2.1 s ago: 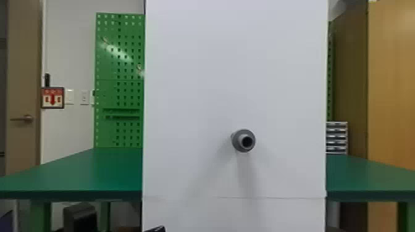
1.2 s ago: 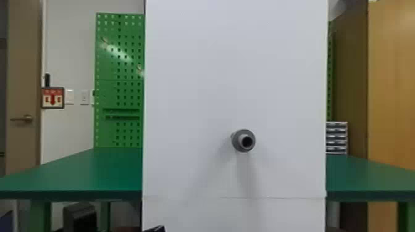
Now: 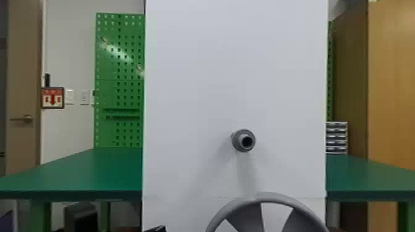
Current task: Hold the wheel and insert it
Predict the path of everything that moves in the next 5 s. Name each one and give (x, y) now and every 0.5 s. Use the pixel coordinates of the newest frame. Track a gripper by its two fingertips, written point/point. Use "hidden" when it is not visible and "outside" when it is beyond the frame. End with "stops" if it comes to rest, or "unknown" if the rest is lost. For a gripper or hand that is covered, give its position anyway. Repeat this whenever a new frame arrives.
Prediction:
gray five-spoke wheel: (268, 231) (268, 220) (268, 208) (268, 196) (271, 179) (272, 159) (271, 147) (273, 143) (271, 143) (265, 144) (256, 144)
left gripper: (164, 227)/(138, 231) (166, 227)/(140, 231) (167, 227)/(141, 231) (169, 228)/(143, 231) (175, 229)/(149, 231) (181, 231)/(155, 231) (184, 231)/(158, 231) stops
right gripper: outside outside outside (314, 206)/(322, 205) (316, 187)/(325, 186) (317, 166)/(326, 166) (316, 154)/(325, 154) (317, 149)/(326, 149) (315, 150)/(324, 150) (308, 150)/(317, 150) (300, 150)/(308, 150)

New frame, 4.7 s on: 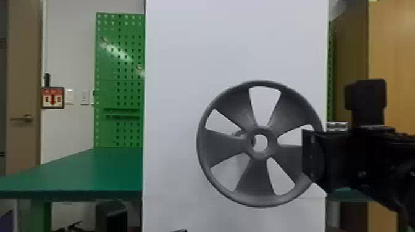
gray five-spoke wheel: (261, 144) (254, 144) (250, 143) stops
right gripper: (304, 150)/(313, 150) (297, 150)/(305, 150) (294, 149)/(302, 149) (292, 148)/(300, 148) (292, 149)/(300, 149) (292, 149)/(300, 149) (292, 149)/(301, 149) (291, 149)/(299, 149) (287, 151)/(296, 151) stops

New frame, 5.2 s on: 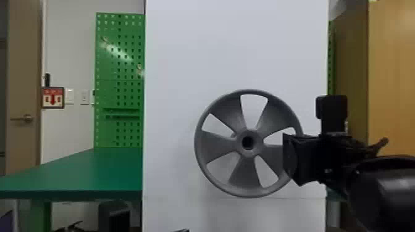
right gripper: (285, 151)/(294, 151) (286, 152)/(294, 152) (285, 152)/(293, 152) (283, 152)/(291, 152) (281, 151)/(290, 151) (280, 150)/(289, 150) (280, 150)/(289, 150) (281, 151)/(289, 151) (281, 149)/(291, 150) (276, 146)/(297, 147) (273, 150)/(299, 151)

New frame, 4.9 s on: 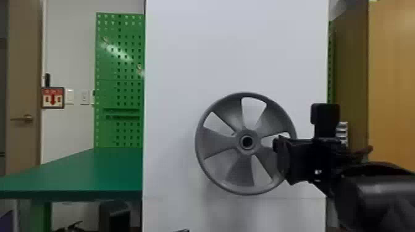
left gripper: (188, 231)/(162, 231) (181, 231)/(155, 231) (176, 230)/(150, 231) (174, 229)/(149, 231) (173, 228)/(147, 231) stops
right gripper: (274, 145)/(300, 146) (269, 169)/(296, 170) (265, 183)/(294, 184) outside outside outside outside outside outside outside outside

